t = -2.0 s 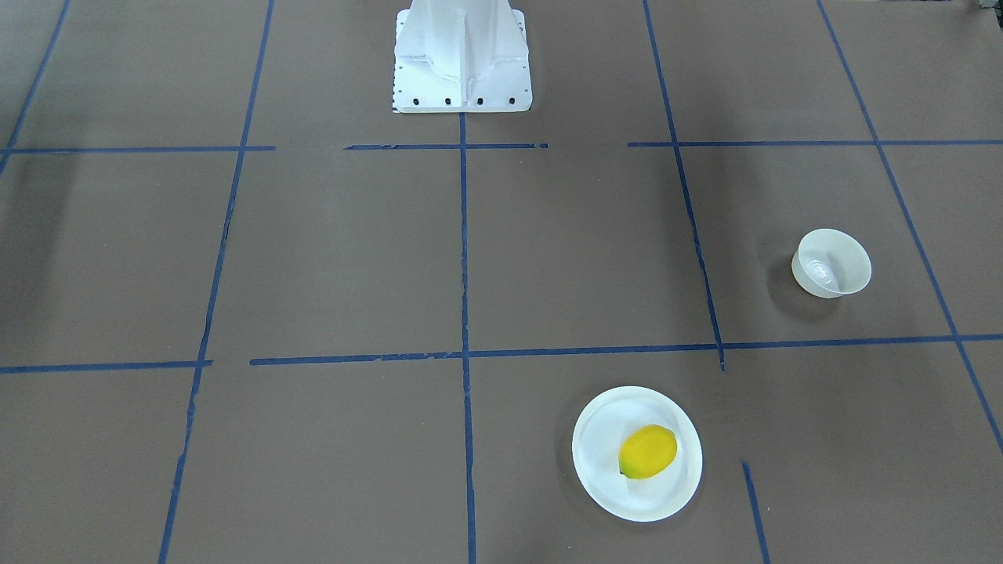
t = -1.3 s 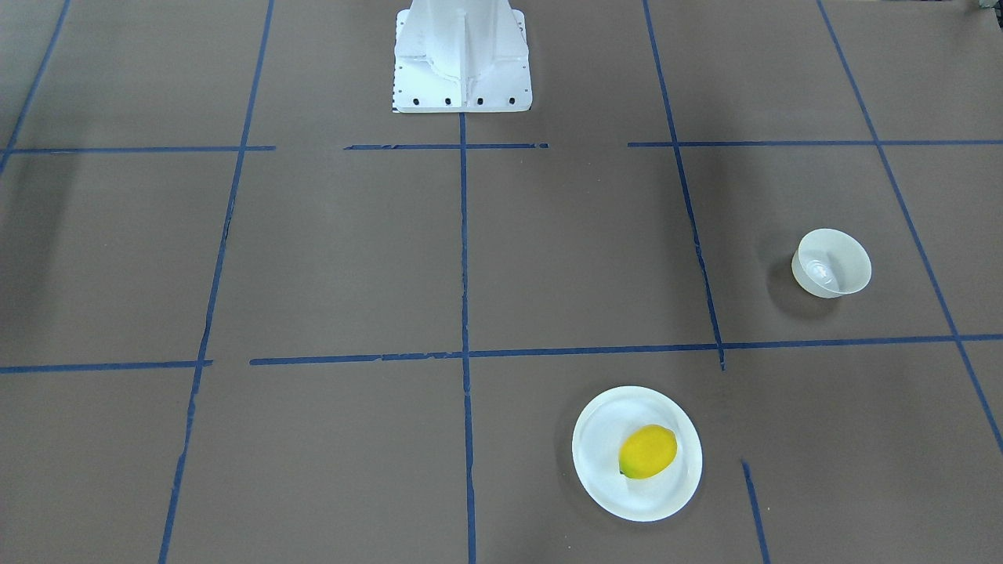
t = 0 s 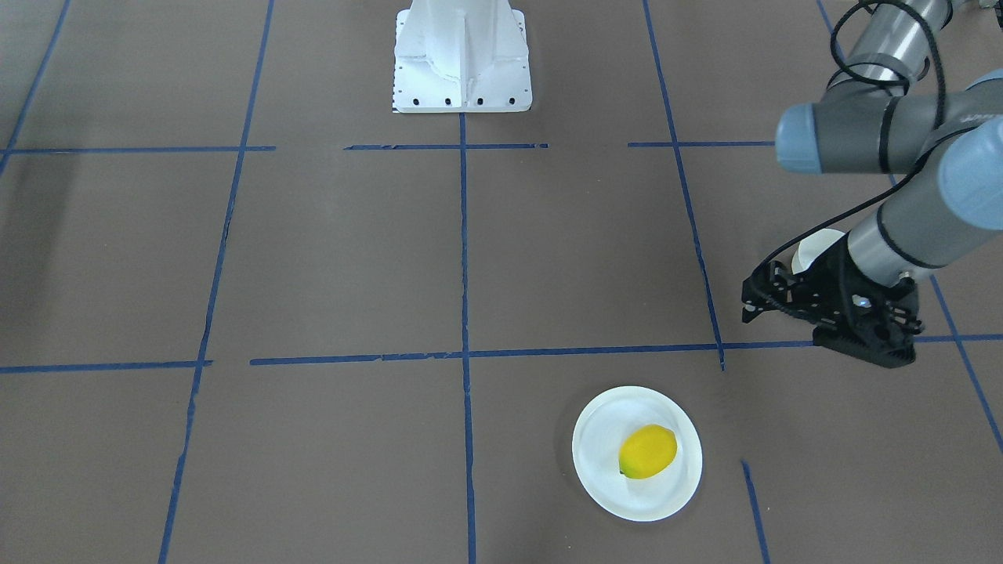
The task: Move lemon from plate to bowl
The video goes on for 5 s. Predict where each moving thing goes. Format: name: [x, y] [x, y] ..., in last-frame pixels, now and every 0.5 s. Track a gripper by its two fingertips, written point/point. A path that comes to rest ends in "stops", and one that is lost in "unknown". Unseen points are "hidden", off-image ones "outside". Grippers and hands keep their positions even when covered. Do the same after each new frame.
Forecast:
yellow lemon: [647, 451] [647, 451] [647, 451] [647, 451] [647, 451] [647, 451] [647, 451] [659, 467] [714, 431] [780, 376] [819, 336]
robot's left gripper: [813, 340]/[748, 318] [751, 412]/[684, 389] [710, 453]/[648, 429] [689, 460]/[630, 436] [682, 466]/[623, 443] [673, 463]/[615, 441] [666, 459]/[612, 439] [667, 465]/[624, 452] [728, 452]/[683, 440] [793, 374]/[750, 367] [842, 327]/[802, 327]

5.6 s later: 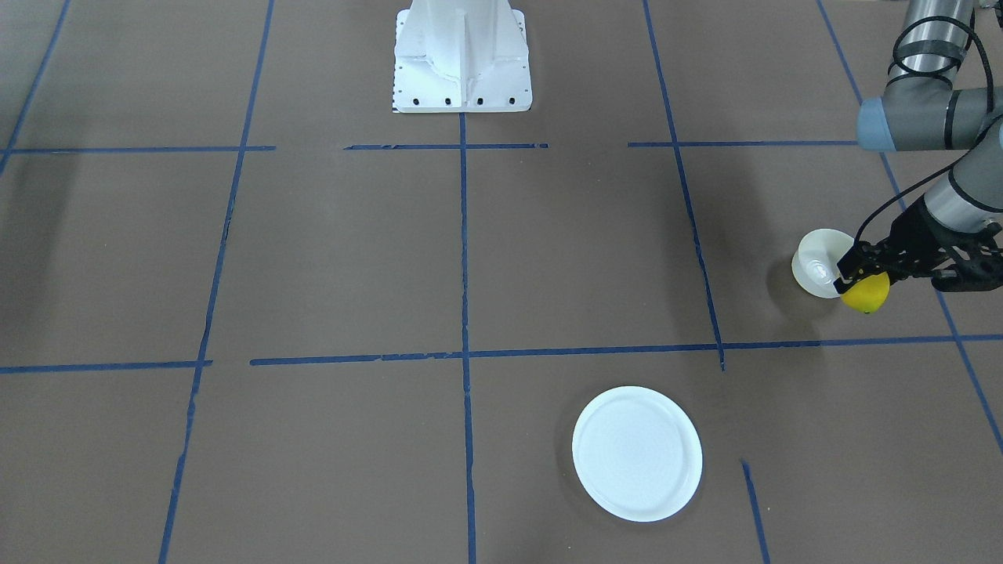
yellow lemon: [865, 290] [872, 273] [869, 265] [865, 257] [852, 259] [837, 262] stops
robot's left gripper: [872, 290]/[837, 290] [879, 272]/[844, 273] [880, 258]/[846, 259] [873, 256]/[839, 257] [875, 253]/[828, 253] [864, 255]/[816, 250] [914, 265]/[860, 252] outside/[955, 241] outside outside outside

